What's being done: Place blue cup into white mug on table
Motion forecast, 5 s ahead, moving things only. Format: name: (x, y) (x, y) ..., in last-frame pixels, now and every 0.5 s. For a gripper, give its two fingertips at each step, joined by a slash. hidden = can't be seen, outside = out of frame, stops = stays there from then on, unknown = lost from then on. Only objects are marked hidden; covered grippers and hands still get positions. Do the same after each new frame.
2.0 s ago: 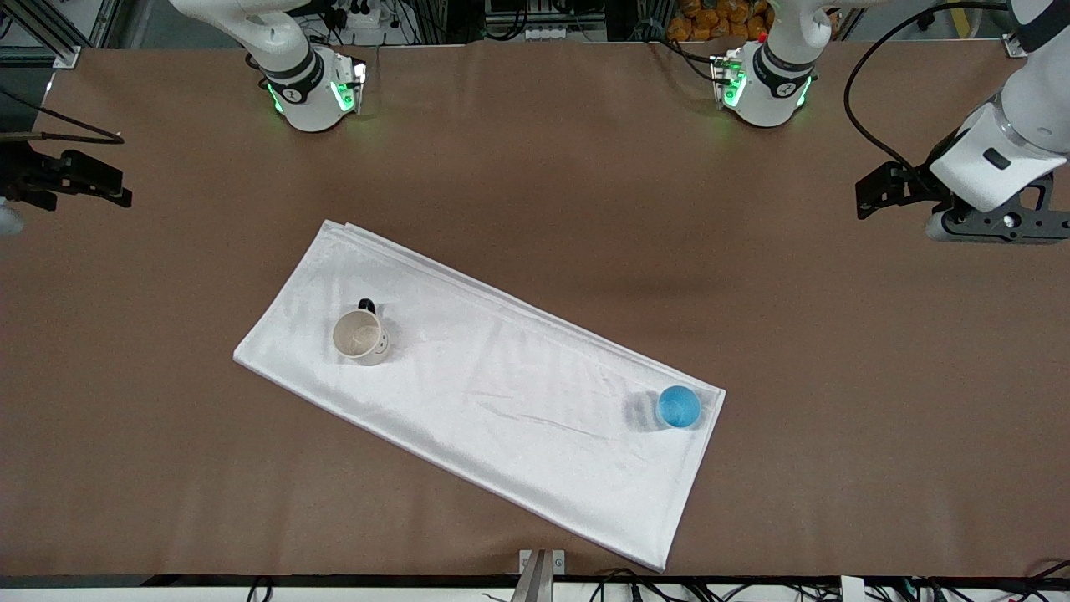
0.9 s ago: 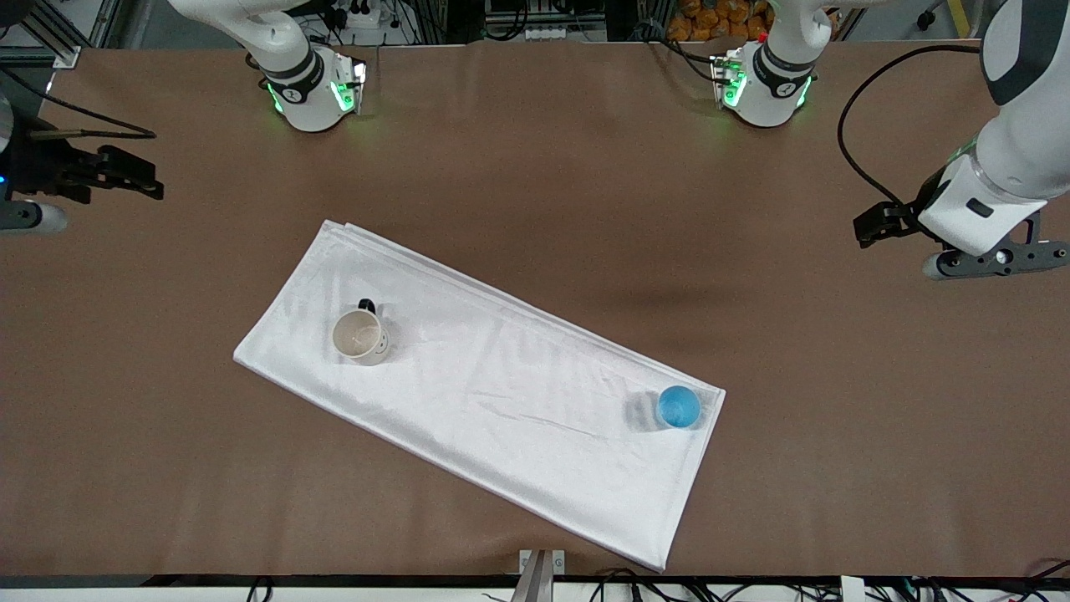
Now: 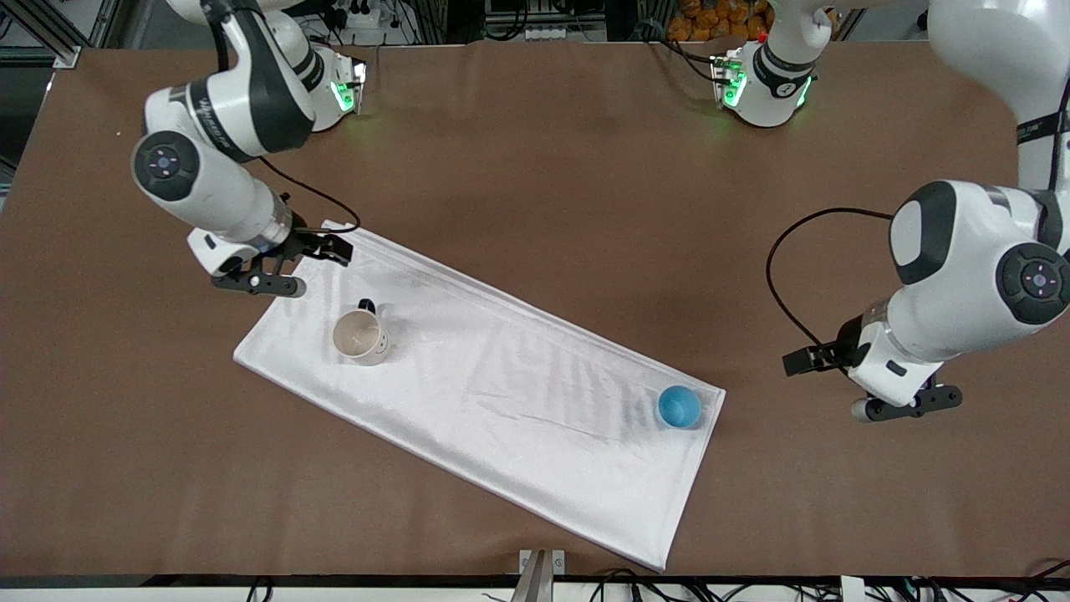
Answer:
white mug: (361, 336) (361, 336) (361, 336) (361, 336) (361, 336) (363, 340) (365, 340) (372, 323) (445, 287) (510, 247) (530, 241)
blue cup: (677, 406) (677, 406) (677, 406) (677, 406) (677, 406) (686, 405) (730, 405) (750, 391) (739, 368) stops
robot's left gripper: (788, 371)/(840, 361) (700, 393)/(747, 386) (695, 400)/(741, 393) (680, 404)/(725, 398) (673, 404)/(701, 398) (692, 408)/(693, 407) (736, 404)/(738, 403) (773, 392)/(775, 392) (752, 366)/(754, 366) stops
robot's right gripper: (294, 256)/(344, 261) (319, 264)/(364, 273) (334, 279)/(377, 288) (346, 290)/(387, 299) (351, 302)/(392, 312) (359, 310)/(389, 318) (373, 317)/(377, 318) (368, 297)/(372, 298) (447, 256)/(452, 258) (518, 217)/(523, 218) (522, 221)/(526, 222)

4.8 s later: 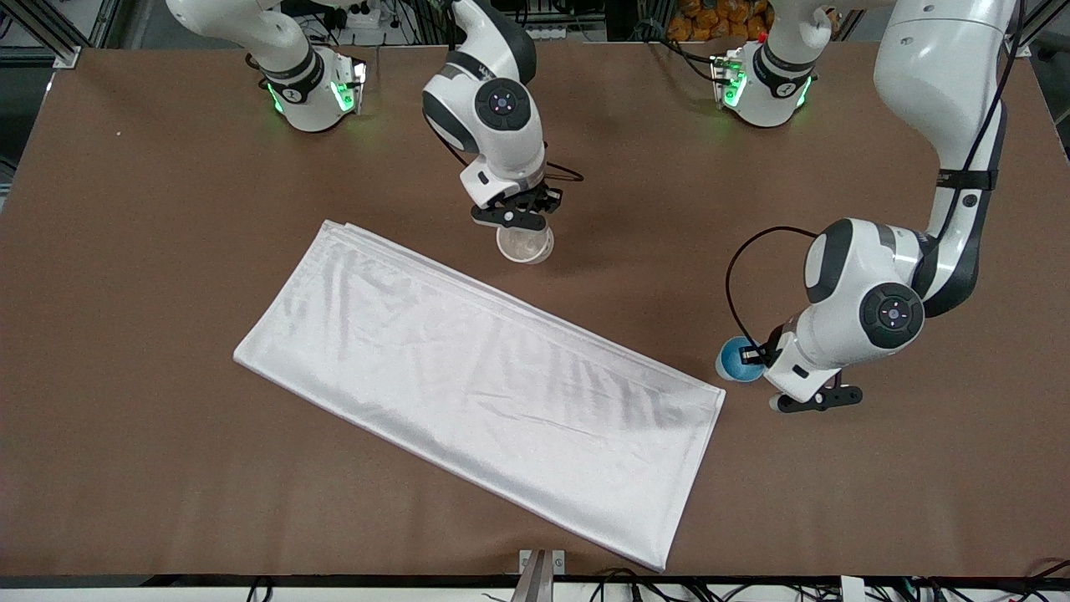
white mug: (525, 237) (538, 246) (551, 247) (560, 246) (561, 252) stops
blue cup: (741, 360) (741, 360) (739, 361) (739, 361) (737, 361) (718, 354) (670, 328) (617, 294) (571, 260) (561, 253) (562, 252)
robot's left gripper: (755, 360)/(758, 359) (755, 360)/(757, 360) (755, 361)/(756, 361) (754, 361)/(756, 361) (753, 361)/(755, 360) (743, 356)/(745, 355) (677, 326)/(679, 325) (645, 296)/(648, 296) (583, 250)/(585, 249) (576, 236)/(578, 235) (563, 240)/(585, 234)
robot's right gripper: (526, 211)/(531, 211) (532, 225)/(537, 225) (551, 222)/(556, 222) (559, 224)/(563, 224) (556, 230)/(562, 231) (542, 226)/(575, 233) (516, 193)/(562, 207) (318, 227)/(380, 230) (146, 243)/(208, 239) (62, 202)/(120, 194) (69, 204)/(128, 194)

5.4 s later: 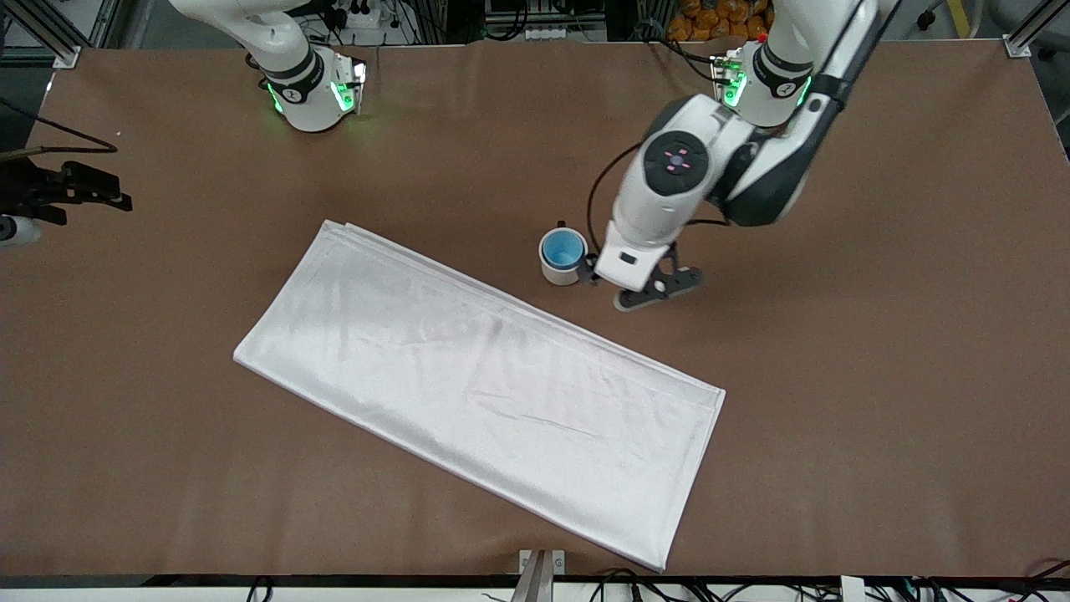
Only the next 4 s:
robot's left gripper: (593, 280)/(640, 265) (740, 341)/(791, 328) (794, 322)/(851, 319) (850, 277)/(913, 283) (836, 234)/(901, 244) (839, 223)/(903, 233) (864, 214)/(932, 223) stops
robot's right gripper: (67, 217)/(128, 204) (66, 214)/(130, 200) (36, 184)/(101, 170) (43, 185)/(108, 172) (45, 183)/(110, 177) (38, 179)/(102, 178) (35, 178)/(99, 178) (35, 180)/(99, 180) (47, 181)/(113, 185)

